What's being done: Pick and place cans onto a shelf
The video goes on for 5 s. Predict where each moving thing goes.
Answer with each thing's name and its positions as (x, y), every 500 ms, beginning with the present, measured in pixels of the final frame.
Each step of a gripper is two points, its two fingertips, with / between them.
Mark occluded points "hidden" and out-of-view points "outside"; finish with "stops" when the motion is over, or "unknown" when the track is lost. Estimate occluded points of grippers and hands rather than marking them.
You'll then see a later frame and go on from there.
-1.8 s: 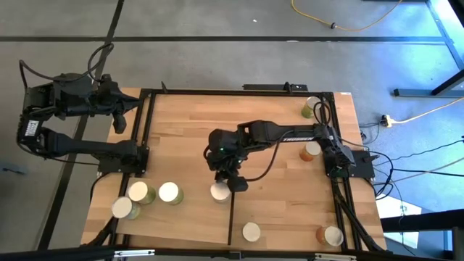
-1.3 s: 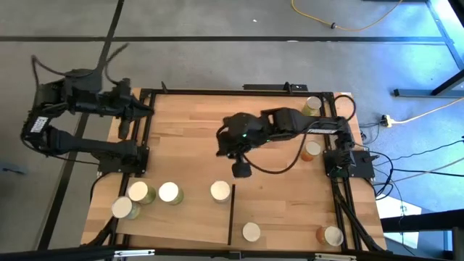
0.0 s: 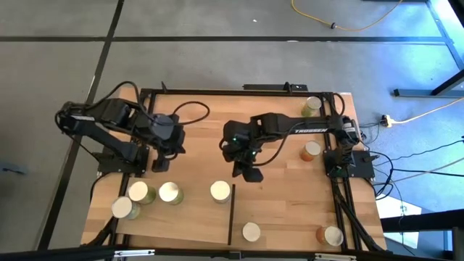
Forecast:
blue can with white lid: (220, 192) (217, 192) (205, 193) (205, 193) (203, 193) (199, 195) stops
robot's left gripper: (185, 153)/(185, 153) (183, 153)/(183, 153) (176, 150)/(176, 150) (172, 146)/(172, 146) (168, 145)/(168, 145) (164, 144)/(164, 144) (164, 145)/(164, 145) (172, 151)/(171, 154) (196, 175)/(194, 179) (192, 196)/(189, 200) (192, 202)/(189, 205)
robot's right gripper: (234, 178)/(234, 178) (229, 191)/(229, 191) (217, 192)/(217, 192) (224, 182)/(224, 182) (216, 189)/(216, 189) (207, 188)/(207, 188) (215, 173)/(215, 173) (227, 147)/(227, 147) (245, 134)/(245, 134) stops

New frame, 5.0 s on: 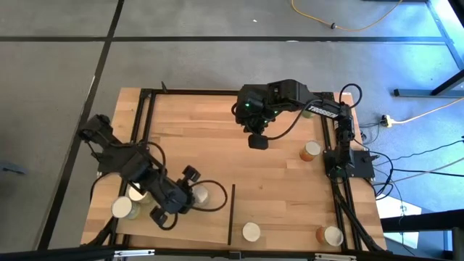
blue can with white lid: (199, 195) (199, 196) (201, 196) (201, 195) (199, 194) (199, 188) (175, 200) (154, 214) (157, 219) (161, 217) (161, 217)
robot's left gripper: (192, 202)/(189, 205) (192, 200)/(190, 204) (194, 199)/(191, 202) (193, 200)/(192, 200) (193, 200)/(193, 200) (192, 196)/(192, 196) (166, 206)/(166, 206) (148, 217)/(148, 217) (153, 223)/(153, 223) (155, 225)/(155, 225) (154, 225)/(153, 228)

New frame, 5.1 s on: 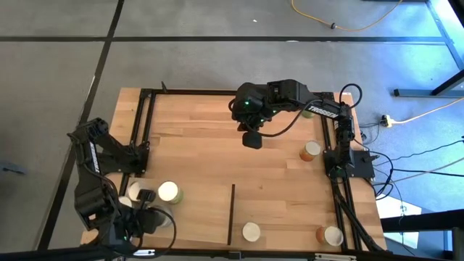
robot's left gripper: (153, 226)/(152, 229) (153, 222)/(152, 224) (164, 200)/(164, 201) (182, 185)/(182, 185) (184, 190)/(184, 190) (181, 191)/(181, 191) (174, 191)/(174, 191) (170, 192)/(170, 192) (144, 205)/(144, 205) (146, 202)/(146, 202) (148, 200)/(148, 200)
robot's right gripper: (239, 130)/(239, 130) (239, 130)/(239, 130) (238, 137)/(238, 137) (235, 134)/(235, 134) (234, 134)/(234, 134) (234, 136)/(234, 136) stops

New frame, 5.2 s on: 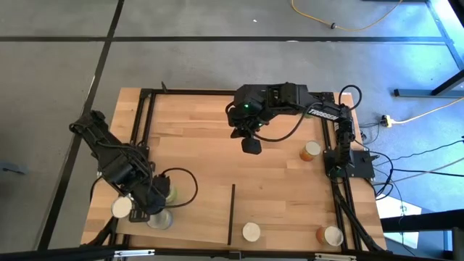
robot's left gripper: (150, 199)/(150, 199) (146, 198)/(146, 198) (160, 188)/(160, 188) (138, 190)/(138, 190) (148, 169)/(148, 169) (146, 157)/(146, 157) (148, 148)/(148, 148) (145, 153)/(145, 153) stops
robot's right gripper: (232, 138)/(232, 138) (232, 138)/(232, 138) (239, 133)/(239, 133) (262, 131)/(262, 131) (268, 122)/(268, 122) (290, 147)/(290, 147) (282, 177)/(283, 173) (261, 205)/(260, 201) (251, 220)/(251, 216) (252, 222)/(252, 218) (250, 224)/(250, 221)

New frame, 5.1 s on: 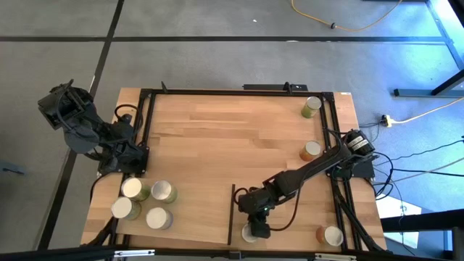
pale can with white lid: (250, 233) (250, 234) (250, 233) (256, 225) (263, 208) (255, 188) (236, 178) (220, 186) (218, 196) stops
robot's right gripper: (249, 225)/(249, 221) (253, 226)/(252, 222) (251, 224)/(251, 224) (258, 214)/(258, 214) (261, 197)/(261, 197) (258, 180)/(258, 180) (241, 170)/(241, 170) (222, 176)/(222, 176) (215, 186)/(215, 186) stops

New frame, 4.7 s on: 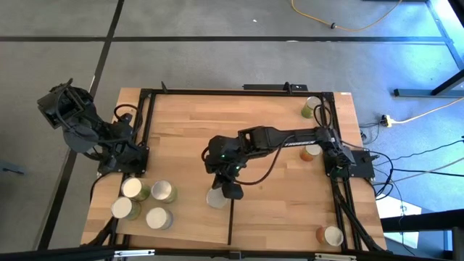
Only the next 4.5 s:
pale can with white lid: (217, 198) (216, 199) (215, 199) (215, 199) (215, 199) (215, 199) (213, 197) (210, 196) (207, 195) (204, 195)
robot's left gripper: (142, 155)/(142, 155) (142, 155)/(142, 155) (142, 155)/(142, 155) (163, 165)/(163, 165) (189, 177)/(189, 177) (188, 177)/(188, 177) stops
robot's right gripper: (214, 188)/(214, 188) (213, 189)/(212, 188) (211, 189)/(211, 187) (233, 162)/(233, 162) (248, 190)/(248, 190) (238, 200)/(238, 200) (227, 206)/(227, 206) (217, 201)/(217, 201) (227, 201)/(227, 201) (218, 199)/(218, 199)

